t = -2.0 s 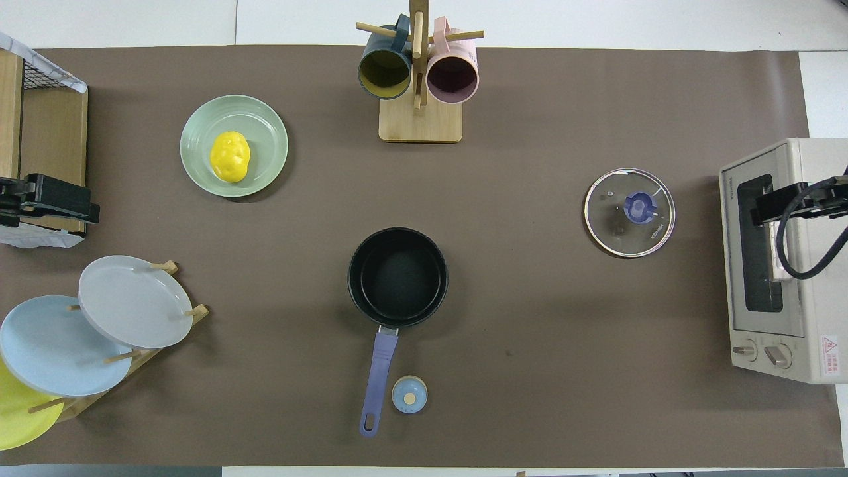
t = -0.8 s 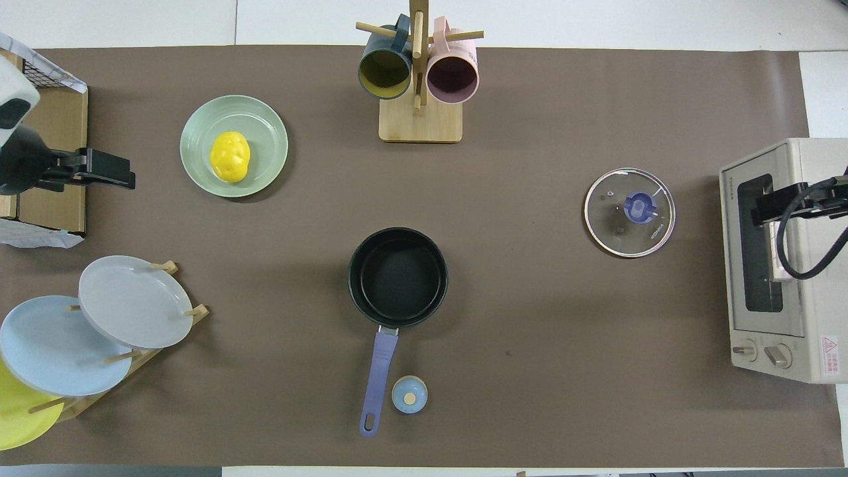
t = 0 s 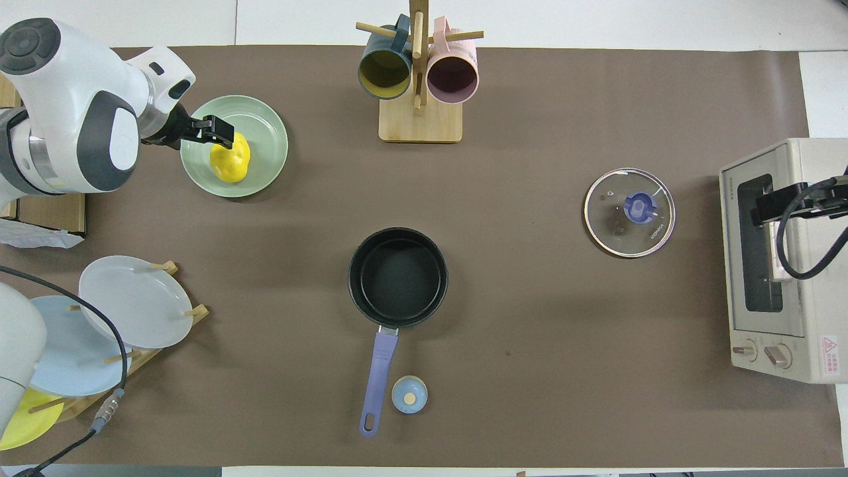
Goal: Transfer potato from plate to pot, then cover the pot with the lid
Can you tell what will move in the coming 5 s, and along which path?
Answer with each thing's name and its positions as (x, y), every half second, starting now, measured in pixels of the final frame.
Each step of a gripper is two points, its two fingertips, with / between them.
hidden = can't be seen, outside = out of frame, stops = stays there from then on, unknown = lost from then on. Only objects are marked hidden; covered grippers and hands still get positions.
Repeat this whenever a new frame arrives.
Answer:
yellow potato: (231, 156) (231, 156) (224, 153) (216, 150) (211, 160) (244, 221) (340, 263) (380, 272) (396, 281) (400, 288) hidden
glass lid with blue knob: (629, 212) (629, 212) (629, 212) (629, 212) (629, 212) (629, 212) (629, 212) (629, 212) (628, 213) (622, 211) (605, 206)
robot's left gripper: (227, 140)/(180, 142) (245, 142)/(199, 141) (247, 148)/(201, 147) (243, 150)/(212, 149) (225, 139)/(188, 143) (261, 215)/(215, 225) (360, 252)/(320, 262) (401, 256)/(366, 261) (409, 270)/(375, 273) (417, 283)/(384, 283) (417, 284)/(385, 284)
robot's right gripper: (828, 210)/(757, 217) (827, 210)/(756, 217) (820, 209)/(750, 219) (732, 190)/(674, 203) (674, 192)/(626, 205) (664, 197)/(618, 211) (656, 199)/(611, 211) (655, 201)/(611, 212) (647, 202)/(616, 212) (645, 200)/(615, 210) (624, 191)/(593, 203)

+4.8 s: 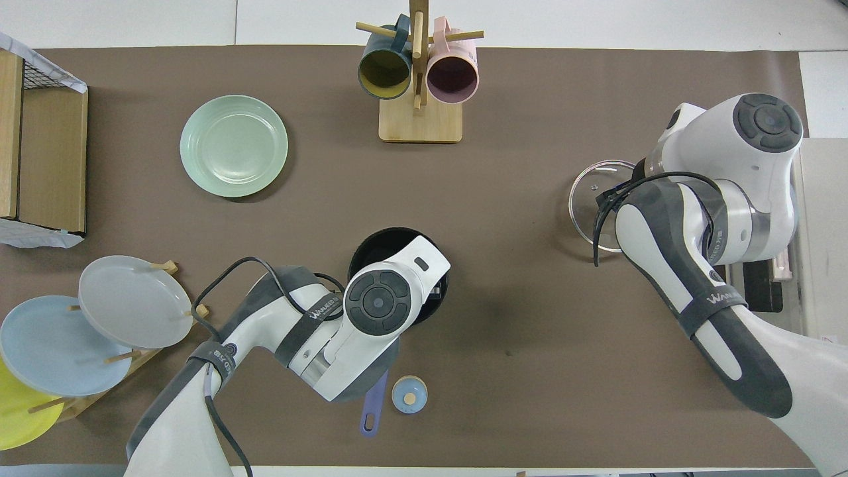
glass lid with blue knob: (615, 207) (592, 205) (580, 206) (550, 214) (482, 241) (412, 269) (406, 279) stops
robot's left gripper: (419, 285)/(386, 285) (419, 284)/(387, 283) (423, 282)/(378, 280) (386, 250)/(332, 251) (238, 219)/(170, 226) (94, 227)/(21, 227) (75, 219)/outside (105, 197)/(35, 197) (99, 200)/(27, 199) (103, 213)/(31, 212) (103, 214)/(31, 213)
robot's right gripper: (634, 193)/(604, 204) (611, 191)/(579, 203) (600, 192)/(567, 202) (570, 201)/(535, 208) (472, 231)/(433, 234) (430, 264)/(393, 266) (424, 273)/(387, 277) (423, 272)/(386, 276) stops

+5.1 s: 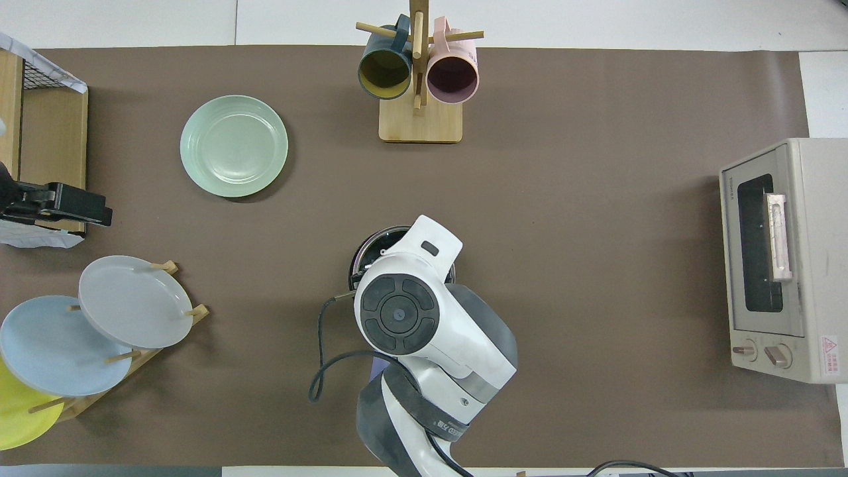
robot's right gripper: (419, 266)/(383, 272) (414, 266)/(378, 272) (413, 266)/(377, 271) (411, 261)/(375, 265) (411, 266)/(375, 268) (410, 270)/(374, 270) (409, 271)/(374, 270) (419, 270)/(366, 269) (427, 258)/(375, 255) stops

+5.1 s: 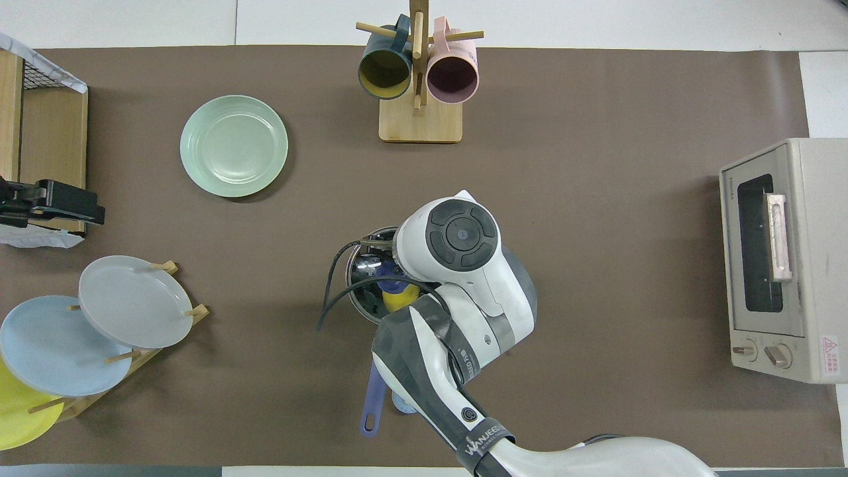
robot's right gripper: (429, 258)/(378, 251) (441, 244)/(388, 238) (487, 211)/(428, 205) (670, 187)/(597, 186) (755, 214)/(680, 214) (791, 219)/(720, 218) stops

